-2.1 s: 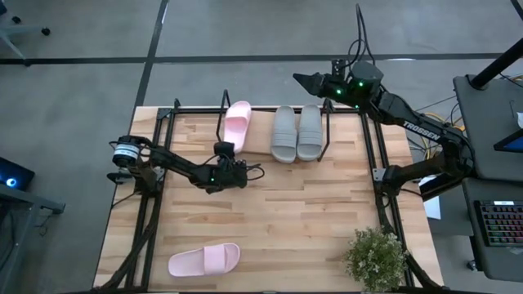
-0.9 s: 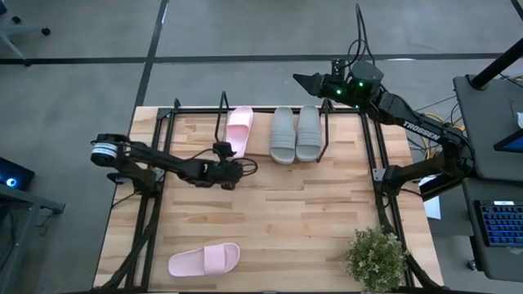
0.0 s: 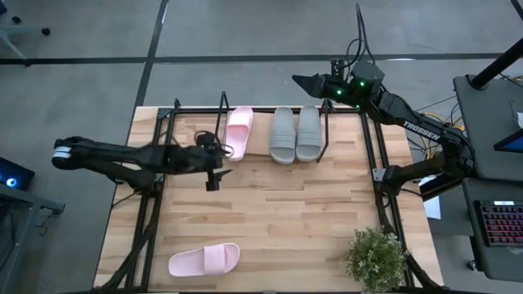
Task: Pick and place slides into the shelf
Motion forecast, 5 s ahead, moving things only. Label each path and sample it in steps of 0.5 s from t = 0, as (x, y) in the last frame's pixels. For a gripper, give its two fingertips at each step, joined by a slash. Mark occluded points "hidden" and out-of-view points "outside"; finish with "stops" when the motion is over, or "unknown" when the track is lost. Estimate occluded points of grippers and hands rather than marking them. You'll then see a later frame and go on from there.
pink slide sandal: (205, 261) (205, 261) (205, 261) (205, 261) (205, 261) (205, 261) (205, 261) (206, 260) (209, 260) (212, 260) (209, 224)
robot's left gripper: (230, 154)/(232, 169) (224, 169)/(222, 182) (209, 193)/(210, 195) (196, 196)/(200, 198) (172, 209)/(183, 211) (183, 230)/(192, 234) (195, 255)/(205, 257) (202, 257)/(212, 259) (210, 262)/(220, 263) (216, 259)/(217, 259) (220, 242)/(220, 242)
robot's right gripper: (292, 77)/(297, 77) (290, 83)/(294, 81) (289, 84)/(293, 82) (288, 88)/(293, 86) (288, 90)/(292, 87) stops

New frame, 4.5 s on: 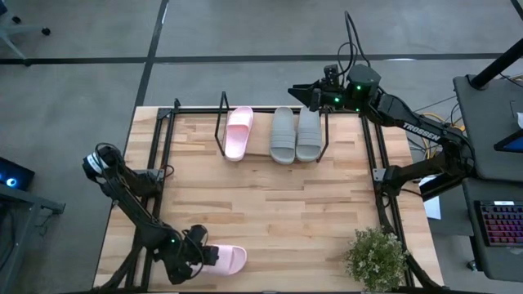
pink slide sandal: (212, 260) (209, 224) (207, 188) (204, 152) (204, 144) (203, 136) (217, 139) (206, 123) (213, 123) (221, 125) (230, 127)
robot's left gripper: (216, 259)/(217, 259) (220, 242)/(220, 242) (215, 197)/(215, 197) (201, 151)/(201, 151) (201, 136)/(201, 136) (201, 133)/(201, 133) (212, 138)/(212, 138) (201, 126)/(201, 126) (211, 127)/(211, 127) (221, 132)/(221, 132) (229, 135)/(229, 135)
robot's right gripper: (288, 91)/(292, 87) (287, 93)/(291, 89) (285, 102)/(287, 97) (280, 127)/(280, 116) (272, 137)/(276, 119) (255, 141)/(260, 124) (252, 137)/(255, 128) (253, 131)/(255, 123) (256, 122)/(258, 111) stops

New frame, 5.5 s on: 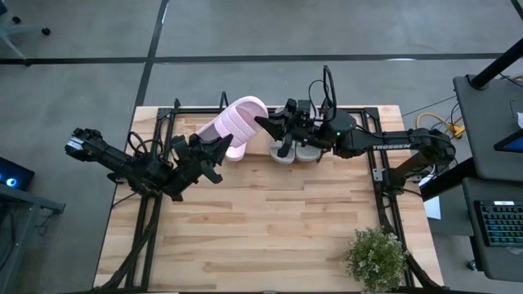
pink slide sandal: (231, 125) (234, 112) (244, 114) (248, 125) (253, 137) (255, 135) (259, 115) (260, 113) (259, 117) stops
robot's left gripper: (230, 135)/(230, 135) (218, 126)/(221, 130) (199, 113)/(209, 125) (218, 128)/(227, 139) (240, 138)/(244, 146) (246, 136)/(249, 144) (242, 139)/(245, 146) (243, 147)/(244, 154) (246, 144)/(246, 150) (248, 144)/(248, 148) (249, 143)/(249, 144)
robot's right gripper: (256, 115)/(257, 114) (260, 103)/(261, 102) (264, 99)/(265, 98) (260, 110)/(260, 110) (263, 117)/(263, 117) (265, 112)/(266, 113) (273, 96)/(273, 97) (274, 93)/(274, 94) (271, 98)/(272, 98) stops

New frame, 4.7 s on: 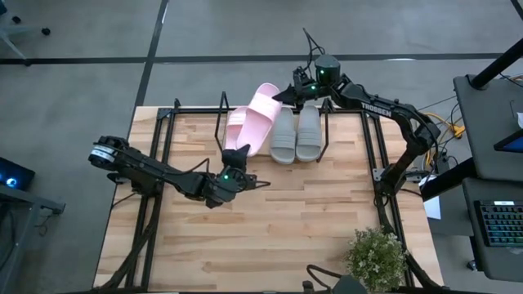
pink slide sandal: (259, 119) (259, 118) (257, 116) (255, 114) (257, 118) (258, 122) (261, 128) (260, 128) (259, 129) (257, 132) (256, 133)
robot's left gripper: (248, 145)/(248, 146) (250, 141)/(250, 143) (248, 139)/(248, 141) (245, 136)/(245, 137) (251, 144)/(251, 145) (254, 147)/(254, 148) (255, 148)/(255, 149) (255, 150)/(256, 151) (256, 149)/(256, 151) (251, 150)/(251, 152) (256, 152)/(256, 154)
robot's right gripper: (272, 99)/(272, 100) (272, 98)/(272, 99) (274, 94)/(274, 96) (278, 76)/(279, 78) (292, 57)/(292, 59) (298, 53)/(297, 54) stops

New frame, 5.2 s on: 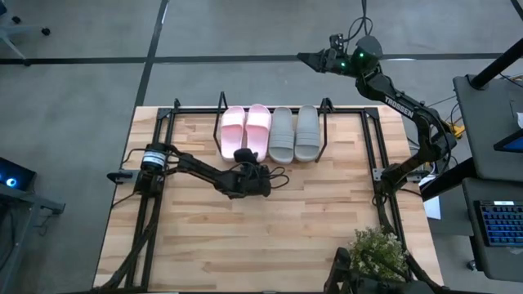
pink slide sandal: (257, 133) (259, 137) (259, 141) (259, 144) stops
robot's left gripper: (257, 154)/(258, 157) (262, 160)/(265, 170) (262, 163)/(264, 174) (259, 165)/(261, 176) (259, 161)/(260, 174) (257, 163)/(259, 177) (234, 140)/(233, 151) (217, 132)/(217, 132) (187, 135)/(187, 135) (184, 143)/(184, 143) (187, 146)/(187, 146)
robot's right gripper: (298, 55)/(297, 56) (298, 56)/(297, 57) (298, 58)/(297, 58) (298, 57)/(297, 58) (298, 57)/(297, 58) (298, 65)/(296, 64) (306, 83)/(305, 79) (303, 113)/(303, 111) (300, 125)/(300, 125) (298, 120)/(298, 120) (297, 118)/(297, 118)

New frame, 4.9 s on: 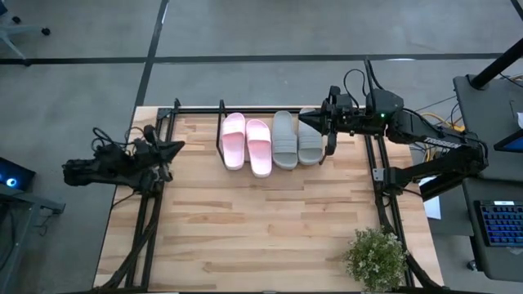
robot's left gripper: (189, 144)/(189, 144) (192, 166)/(192, 166) (204, 176)/(204, 176) (207, 172)/(207, 172) stops
robot's right gripper: (298, 117)/(298, 117) (295, 121)/(295, 121) (293, 122)/(293, 122) (288, 133)/(288, 132) (310, 135)/(310, 135) (326, 158)/(326, 158) (336, 169)/(336, 169) (334, 175)/(334, 175) stops

